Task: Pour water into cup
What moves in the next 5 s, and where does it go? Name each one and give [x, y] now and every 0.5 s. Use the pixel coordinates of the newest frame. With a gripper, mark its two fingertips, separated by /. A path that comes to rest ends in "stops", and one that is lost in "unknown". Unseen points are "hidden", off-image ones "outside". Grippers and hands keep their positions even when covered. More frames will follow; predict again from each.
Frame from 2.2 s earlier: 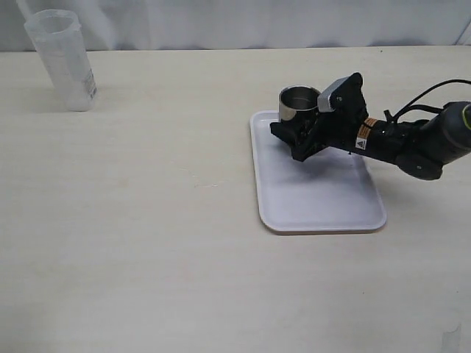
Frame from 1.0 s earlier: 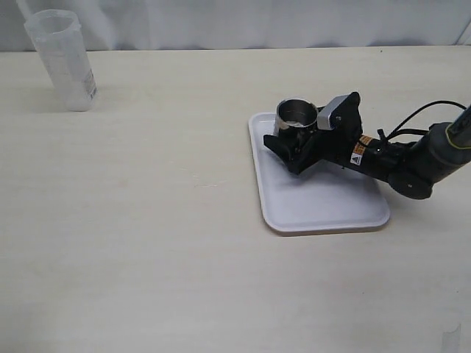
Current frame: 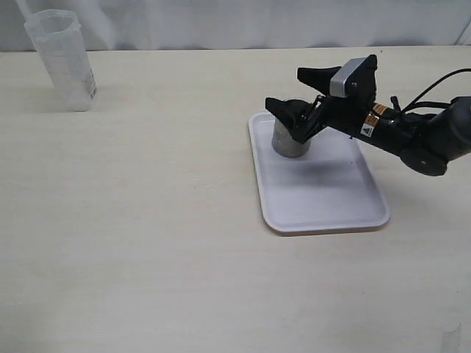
robot's right gripper: [266, 100]/[295, 73] [293, 49]/[298, 45] outside outside outside outside outside outside outside outside outside

